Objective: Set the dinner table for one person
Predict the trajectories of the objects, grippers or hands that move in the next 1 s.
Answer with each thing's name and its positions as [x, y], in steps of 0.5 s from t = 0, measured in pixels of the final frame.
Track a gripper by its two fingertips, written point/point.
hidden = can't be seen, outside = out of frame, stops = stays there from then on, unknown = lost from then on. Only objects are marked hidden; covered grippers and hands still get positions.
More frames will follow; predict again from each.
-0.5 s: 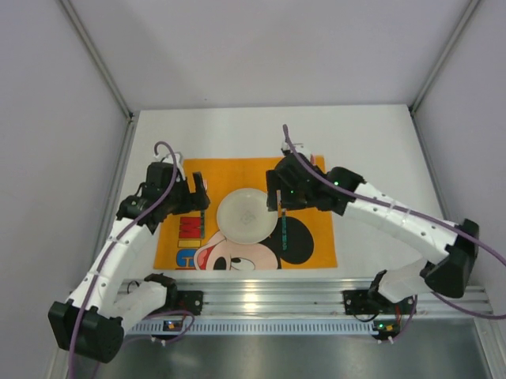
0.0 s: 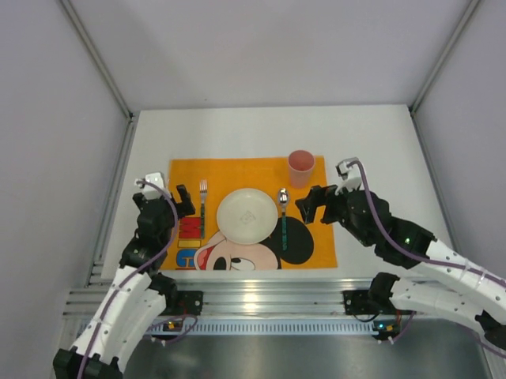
robot's left gripper: [160, 199]/[188, 194] [172, 198]/[198, 198] [164, 187]/[188, 184]
robot's right gripper: [297, 200]/[325, 193] [310, 206]/[338, 197] [330, 208]/[358, 200]

